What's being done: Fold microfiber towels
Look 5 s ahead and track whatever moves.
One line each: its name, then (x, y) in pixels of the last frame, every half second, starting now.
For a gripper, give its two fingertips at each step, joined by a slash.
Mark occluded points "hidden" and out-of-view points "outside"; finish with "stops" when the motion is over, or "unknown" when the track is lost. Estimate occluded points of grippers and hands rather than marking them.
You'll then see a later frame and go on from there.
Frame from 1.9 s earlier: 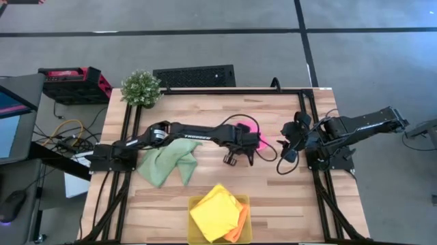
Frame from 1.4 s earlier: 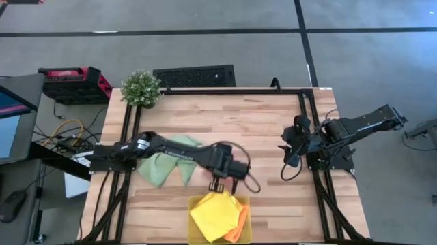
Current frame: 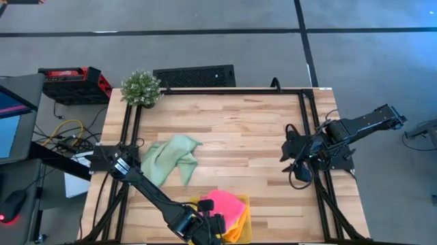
robot's left gripper: (218, 230)/(218, 230) (218, 231)/(218, 234) (213, 220)/(214, 227) (202, 183)/(204, 189) (192, 157)/(194, 163) (177, 142)/(181, 146) (190, 141)/(194, 145) (195, 143)/(198, 148) (192, 141)/(195, 146) (189, 143)/(190, 145) (191, 141)/(191, 141)

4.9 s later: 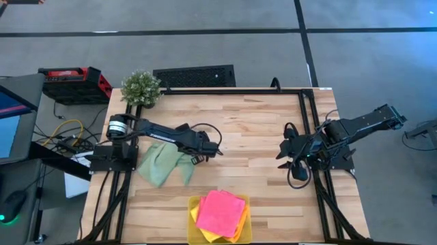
green microfiber towel: (169, 159) (177, 156) (192, 152) (208, 147) (211, 145) (212, 141) (207, 144) (208, 143) (208, 143) (208, 143) (201, 142)
robot's left gripper: (190, 143)/(190, 143) (196, 134)/(196, 134) (208, 132)/(208, 132) (212, 127)/(212, 127) (215, 130)/(215, 130) (212, 122)/(212, 122) (205, 120)/(205, 120) (205, 123)/(205, 123) (206, 122)/(206, 122) (202, 118)/(202, 118) (196, 114)/(196, 114)
robot's right gripper: (279, 167)/(277, 158) (276, 164)/(274, 154) (248, 151)/(248, 141) (224, 140)/(226, 129) (220, 133)/(223, 124) (223, 131)/(225, 122) (231, 137)/(231, 128) (229, 145)/(227, 135) (233, 146)/(231, 137) (236, 147)/(234, 140) (236, 142)/(236, 142)

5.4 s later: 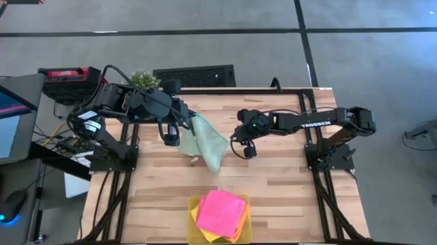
green microfiber towel: (203, 141) (202, 141) (201, 141) (204, 137) (216, 126) (223, 106) (226, 114) (226, 135) stops
robot's left gripper: (196, 114)/(196, 114) (197, 115)/(197, 115) (198, 116)/(198, 116) (196, 115)/(196, 115) (193, 112)/(193, 112) (191, 84)/(191, 84) (194, 106)/(194, 106) (193, 146)/(193, 146) (192, 148)/(192, 148) (192, 140)/(192, 140) (192, 134)/(192, 134)
robot's right gripper: (232, 141)/(231, 137) (223, 139)/(222, 131) (222, 146)/(220, 139) (227, 136)/(227, 135) (253, 108)/(253, 108) (268, 82)/(268, 82) (267, 103)/(267, 103) (267, 135)/(268, 135) (265, 134)/(265, 134) (263, 124)/(263, 124) (260, 118)/(260, 118)

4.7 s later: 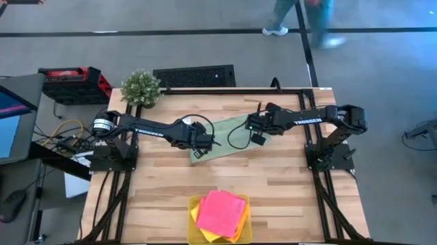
green microfiber towel: (227, 137) (227, 135) (227, 135) (227, 135) (225, 135) (225, 134) (229, 132) (236, 131) (243, 131) (249, 130) (249, 130)
robot's left gripper: (192, 138)/(192, 138) (191, 131)/(191, 131) (190, 126)/(192, 128) (195, 145)/(196, 150) (195, 154)/(196, 160) (193, 153)/(194, 158) (203, 146)/(203, 147) (222, 132)/(222, 132) (244, 128)/(244, 128) (258, 124)/(258, 124) (260, 122)/(260, 122)
robot's right gripper: (261, 123)/(262, 122) (260, 117)/(261, 116) (259, 118)/(261, 113) (256, 127)/(259, 119) (253, 136)/(255, 127) (253, 140)/(254, 131) (261, 129)/(263, 121) (265, 125)/(268, 117) (266, 125)/(269, 117) (270, 124)/(273, 116) (271, 124)/(273, 116)

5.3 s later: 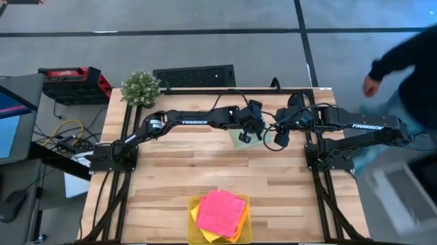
green microfiber towel: (250, 130) (250, 130) (250, 130) (250, 130) (248, 134) (239, 156) (230, 178) (224, 194) (222, 204) (220, 208) (217, 210)
robot's left gripper: (261, 120)/(260, 124) (240, 135)/(238, 140) (239, 141)/(236, 146) (239, 145)/(236, 149) (235, 148)/(235, 149) (226, 165)/(226, 165) (220, 188)/(220, 188) (215, 208)/(215, 208) (213, 231)/(213, 231) (208, 235)/(208, 235) (208, 237)/(207, 238)
robot's right gripper: (271, 124)/(273, 116) (271, 124)/(274, 117) (271, 124)/(274, 117) (271, 124)/(274, 117) (271, 124)/(274, 117) (273, 125)/(275, 118) (273, 125)/(275, 118) (273, 125)/(275, 119) (273, 125)/(275, 119) (272, 126)/(275, 120) (273, 154)/(272, 147)

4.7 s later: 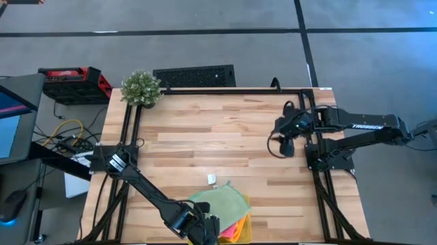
robot's left gripper: (209, 235)/(209, 235) (206, 241)/(206, 241) outside outside (205, 228)/(204, 234) (200, 184)/(200, 184) (188, 155)/(188, 155) (166, 143)/(166, 143) (164, 146)/(164, 146) (168, 152)/(168, 152) (170, 152)/(170, 152)
robot's right gripper: (271, 137)/(272, 130) (276, 161)/(273, 154) (280, 177)/(275, 169) (280, 176)/(276, 168) (285, 166)/(283, 161) (304, 150)/(304, 149) (312, 145)/(312, 144) (306, 146)/(306, 145) (296, 150)/(296, 150) (280, 161)/(280, 161) (277, 162)/(277, 160)

